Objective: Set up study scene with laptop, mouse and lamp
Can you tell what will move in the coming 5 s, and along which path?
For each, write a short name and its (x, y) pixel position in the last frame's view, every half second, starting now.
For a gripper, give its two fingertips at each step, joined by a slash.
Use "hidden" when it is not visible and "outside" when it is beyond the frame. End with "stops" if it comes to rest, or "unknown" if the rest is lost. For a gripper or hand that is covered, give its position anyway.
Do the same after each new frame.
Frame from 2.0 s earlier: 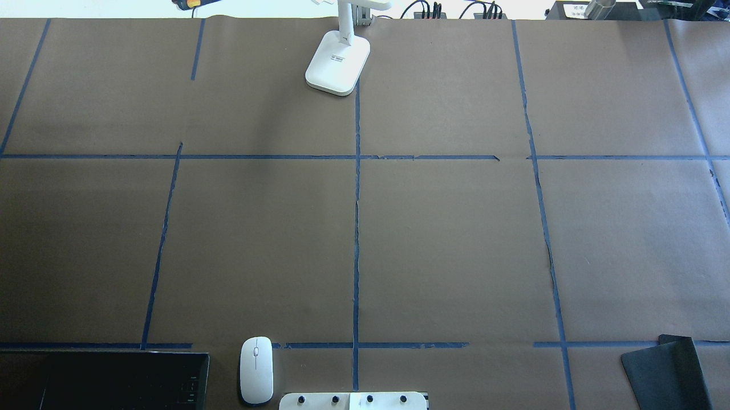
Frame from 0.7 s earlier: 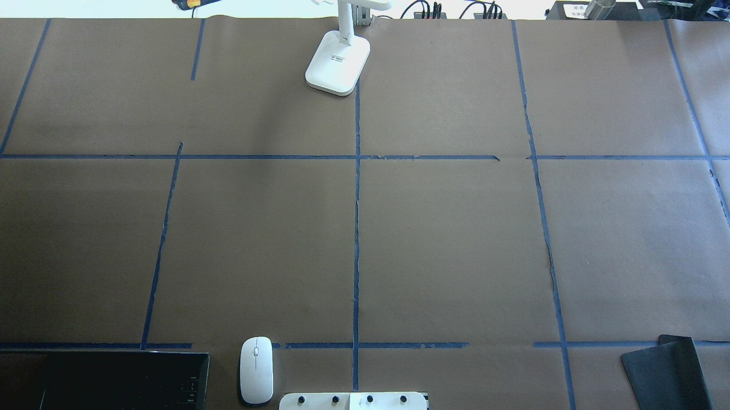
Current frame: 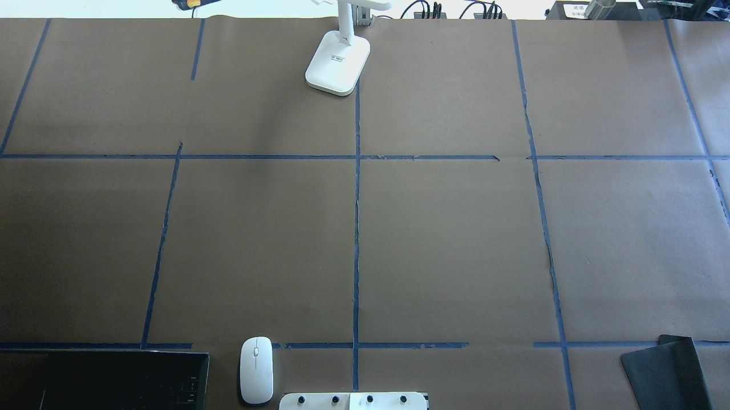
grey laptop: (103, 385) (103, 385) (103, 385) (103, 385) (103, 385) (103, 385) (102, 383) (101, 381) (96, 371) (99, 340) (126, 277)
robot's left gripper: outside outside (25, 181)/(31, 225) (54, 223)/(48, 276) (63, 280)/(46, 339) (76, 317)/(56, 379) (87, 332)/(73, 382) (88, 350)/(84, 363) (69, 334)/(68, 338) (57, 282)/(56, 285) (98, 203)/(98, 206)

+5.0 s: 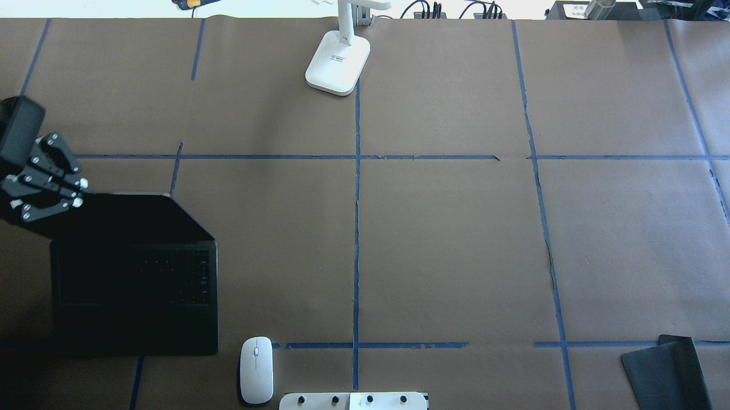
grey laptop: (128, 273) (178, 194) (226, 138) (245, 136) (264, 135) (270, 134) stops
robot's left gripper: (103, 198)/(102, 201) (171, 124)/(170, 126) (225, 70)/(225, 73) (267, 65)/(267, 67) (281, 72)/(281, 79) (270, 46)/(273, 81) (215, 71)/(222, 106) (125, 132)/(139, 170) (15, 173)/(44, 201) outside outside
robot's right gripper: outside outside outside outside outside outside outside outside outside (711, 275)/outside (698, 317)/outside

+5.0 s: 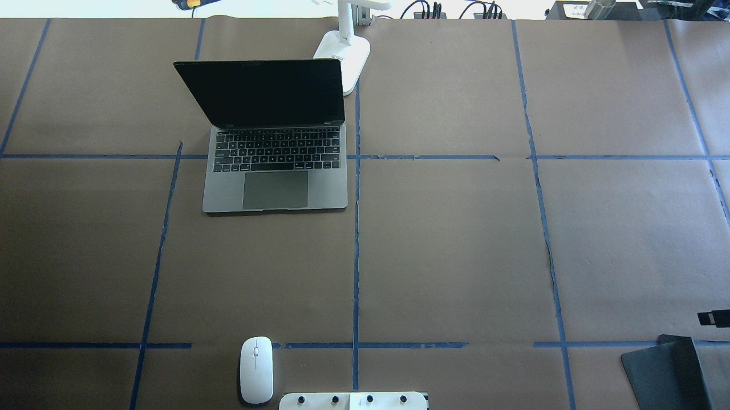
dark mouse pad: (666, 376) (666, 376) (666, 376) (665, 377) (662, 378) (658, 378) (613, 365) (528, 301) (441, 235) (389, 186) (390, 175)
robot's right gripper: (697, 318)/outside (688, 345)/(728, 342) (677, 362)/(714, 357) (671, 366)/(701, 362) (673, 365)/(691, 362) (677, 361)/(677, 361) (627, 334)/(628, 334) (544, 271)/(545, 271) (461, 200)/(461, 200) (410, 155)/(410, 155) (406, 142)/(417, 146)

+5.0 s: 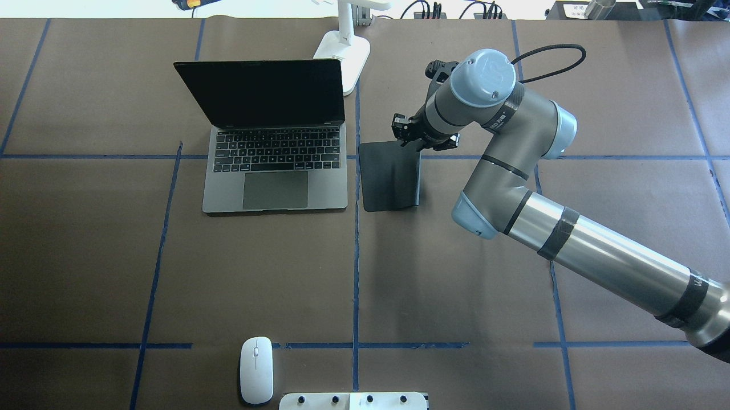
robot's left gripper: outside outside/(28, 198) (65, 234)/(113, 244) (145, 294)/(195, 300) (196, 336)/(245, 342) (222, 353)/(269, 361) (226, 360)/(273, 368) (229, 369)/(277, 363) (227, 371)/(274, 364) (238, 371)/(285, 365) (247, 369)/(283, 364)
robot's right gripper: (406, 141)/(418, 145) (428, 129)/(465, 136) (506, 131)/(549, 128) (648, 168)/(692, 153) outside outside stops

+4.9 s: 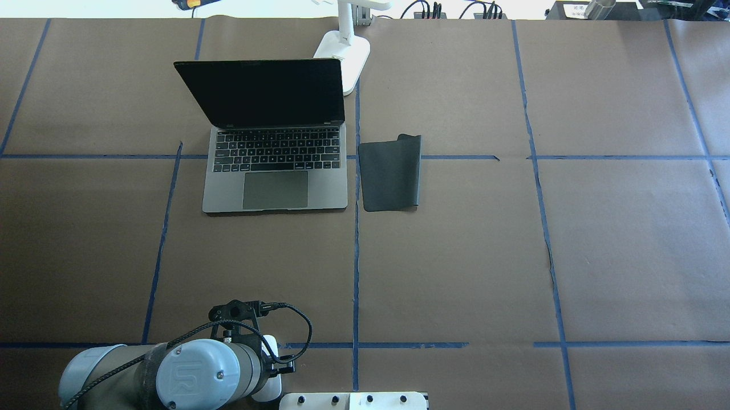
white computer mouse: (265, 368) (267, 356) (282, 330) (323, 277) (365, 224) (398, 188) (416, 168) stops
robot's left gripper: (244, 371)/(286, 365) (250, 366)/(281, 362) (258, 328)/(288, 326) (297, 267)/(328, 264) (346, 219)/(375, 216) (393, 181)/(419, 178) (399, 164)/(429, 158) (385, 152)/(421, 145) (356, 166)/(397, 158) (284, 194)/(329, 190) (155, 201)/(203, 212)

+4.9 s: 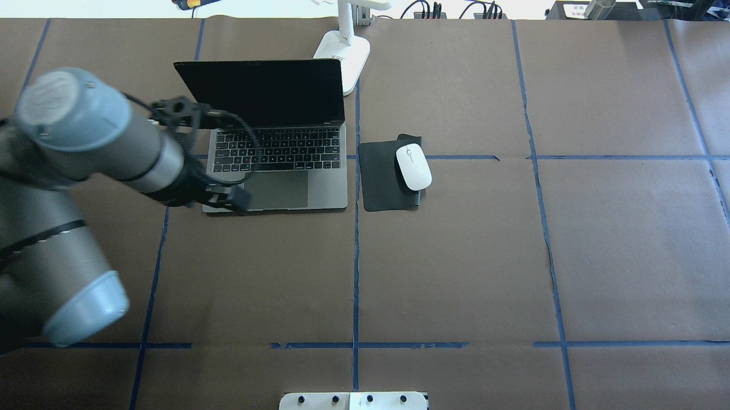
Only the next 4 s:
robot's left gripper: (195, 202)/(242, 209) (43, 189)/(92, 206) outside outside outside outside outside outside outside

